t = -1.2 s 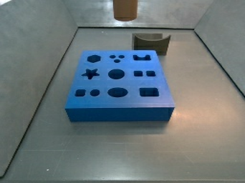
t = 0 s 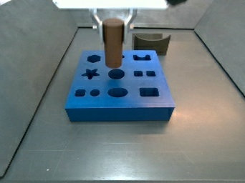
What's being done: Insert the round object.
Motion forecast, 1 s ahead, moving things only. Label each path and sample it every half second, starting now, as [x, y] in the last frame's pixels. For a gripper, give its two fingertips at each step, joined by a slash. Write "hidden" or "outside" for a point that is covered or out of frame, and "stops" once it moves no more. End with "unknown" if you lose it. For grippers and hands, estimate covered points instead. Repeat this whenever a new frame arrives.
brown cylinder peg: [114, 43] [115, 55] [119, 62]
robot gripper: [102, 42]/[125, 42] [105, 55]/[126, 55] [110, 63]/[129, 64]

